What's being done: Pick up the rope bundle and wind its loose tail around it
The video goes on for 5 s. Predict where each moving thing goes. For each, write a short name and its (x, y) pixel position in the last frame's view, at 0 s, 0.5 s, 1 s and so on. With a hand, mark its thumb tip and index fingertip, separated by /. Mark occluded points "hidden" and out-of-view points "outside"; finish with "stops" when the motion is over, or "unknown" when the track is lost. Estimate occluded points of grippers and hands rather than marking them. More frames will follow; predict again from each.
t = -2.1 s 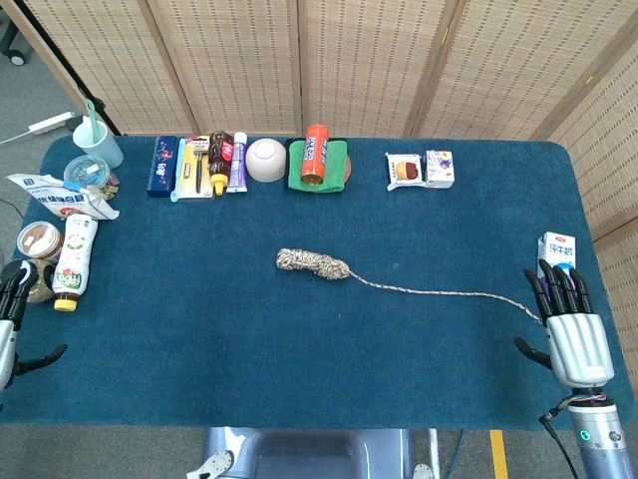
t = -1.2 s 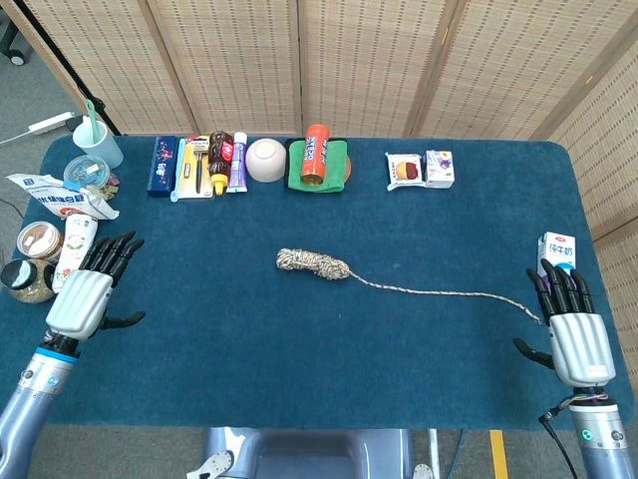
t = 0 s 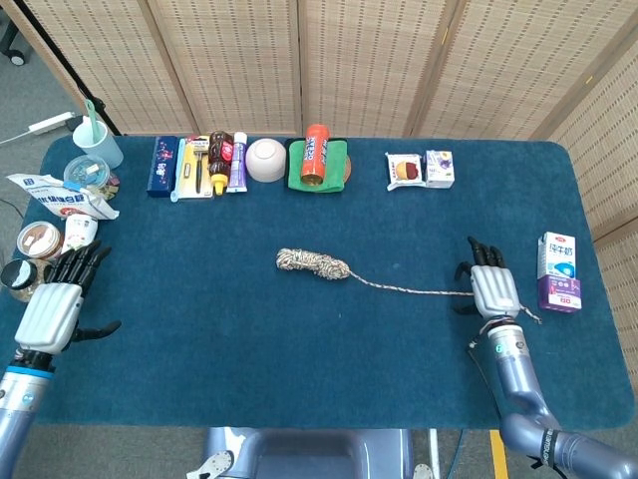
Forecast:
right robot hand: (454, 307)/(457, 278) (452, 299)/(455, 282) (454, 297)/(455, 287) stops

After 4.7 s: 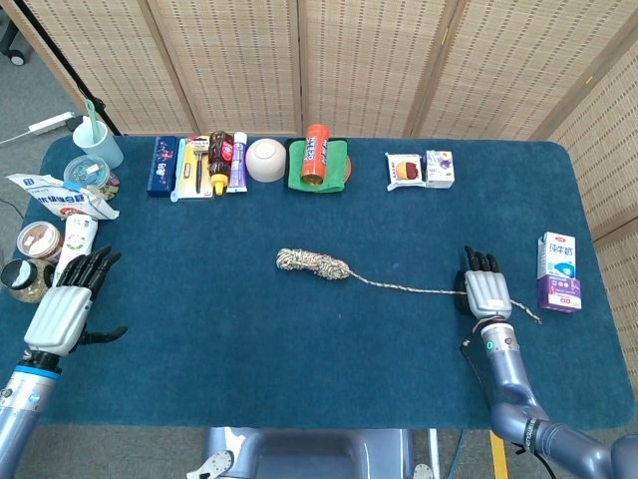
beige braided rope bundle: (321, 265) (321, 265) (321, 265) (321, 265) (321, 265) (321, 265) (321, 265) (321, 268) (318, 267) (310, 265) (299, 268)
left robot hand: (127, 328)/(121, 254) (127, 329)/(121, 254) (129, 329)/(124, 255) (161, 315)/(169, 244) (228, 298)/(249, 235) (265, 285)/(294, 227) (282, 283)/(311, 229) (288, 278)/(307, 244) (289, 272)/(302, 251) (281, 270)/(293, 251) (272, 275)/(283, 256)

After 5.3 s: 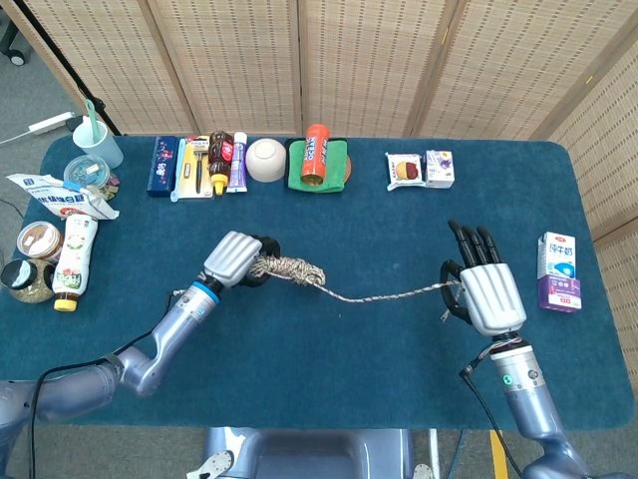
beige braided rope bundle: (294, 269) (286, 282) (286, 295) (298, 298) (322, 282) (339, 263) (344, 255) (343, 254) (341, 258) (336, 269) (330, 284)
left robot hand: (267, 276)/(277, 257) (259, 288)/(270, 269) (259, 302)/(271, 284) (269, 304)/(281, 285) (294, 291)/(304, 270) (315, 276)/(323, 254) (322, 269)/(328, 247) (322, 266)/(327, 246) (320, 268)/(326, 249) (313, 279)/(322, 259) (307, 290)/(318, 272)
right robot hand: (444, 287)/(444, 281) (423, 261)/(423, 255) (426, 211)/(426, 205) (421, 210)/(421, 204) (408, 242)/(408, 236) (401, 271)/(400, 265) (394, 293)/(392, 287) (380, 307)/(378, 301) (358, 312)/(356, 306) (337, 300)/(335, 294) (330, 275)/(329, 269)

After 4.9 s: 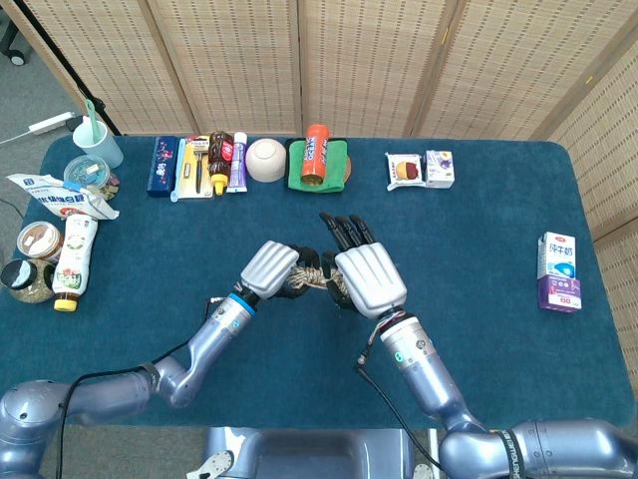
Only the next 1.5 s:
beige braided rope bundle: (330, 281) (328, 296) (330, 302) (337, 303)
left robot hand: (307, 287)/(318, 268) (306, 302)/(318, 284) (308, 308)/(321, 291) (312, 309)/(325, 291)
right robot hand: (329, 282)/(327, 276) (336, 245)/(335, 239) (352, 229)/(350, 223) (368, 230)/(366, 224)

